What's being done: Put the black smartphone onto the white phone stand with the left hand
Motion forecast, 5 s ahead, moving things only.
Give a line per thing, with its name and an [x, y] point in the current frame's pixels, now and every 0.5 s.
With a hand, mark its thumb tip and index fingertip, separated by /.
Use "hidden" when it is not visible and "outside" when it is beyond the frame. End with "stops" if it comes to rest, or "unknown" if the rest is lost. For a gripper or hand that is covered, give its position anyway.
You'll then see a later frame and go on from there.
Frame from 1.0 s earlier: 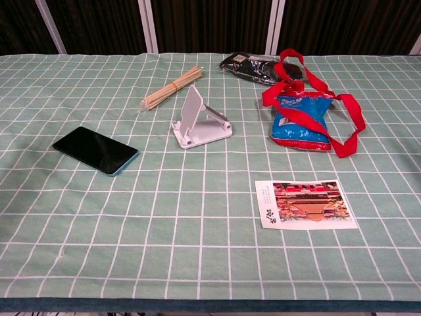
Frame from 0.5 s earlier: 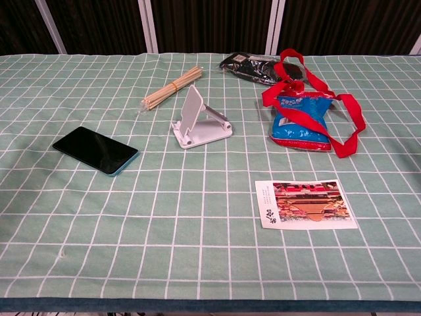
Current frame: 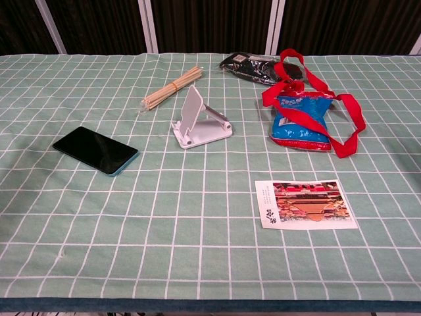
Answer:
black smartphone: [96, 151] [96, 151] [96, 151] [96, 151] [96, 151] [96, 151] [97, 150] [99, 142] [115, 111] [152, 85] [179, 80]
left robot hand: outside outside [15, 122]/[57, 85] [51, 152]/[94, 115] [71, 166]/[110, 134] [80, 169]/[117, 138] [84, 165]/[116, 140] [86, 157]/[117, 131] [106, 129]/[129, 97] [151, 102]/[157, 68] [185, 92]/[179, 66]

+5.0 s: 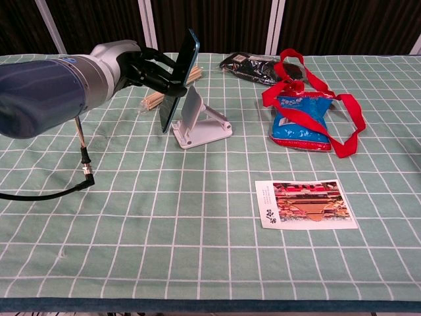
black smartphone: [179, 80] [184, 86] [189, 88] [191, 90] [192, 90] [193, 93] [192, 93] [190, 92] stops
left robot hand: [185, 92]/[179, 66] [191, 96]/[182, 73] [196, 97]/[188, 75] [199, 99]/[190, 76] [200, 101]/[191, 77] [200, 104]/[191, 79] [199, 104]/[191, 79] [195, 106]/[187, 79] [191, 109]/[181, 74] [173, 104]/[161, 58] [145, 95]/[134, 39]

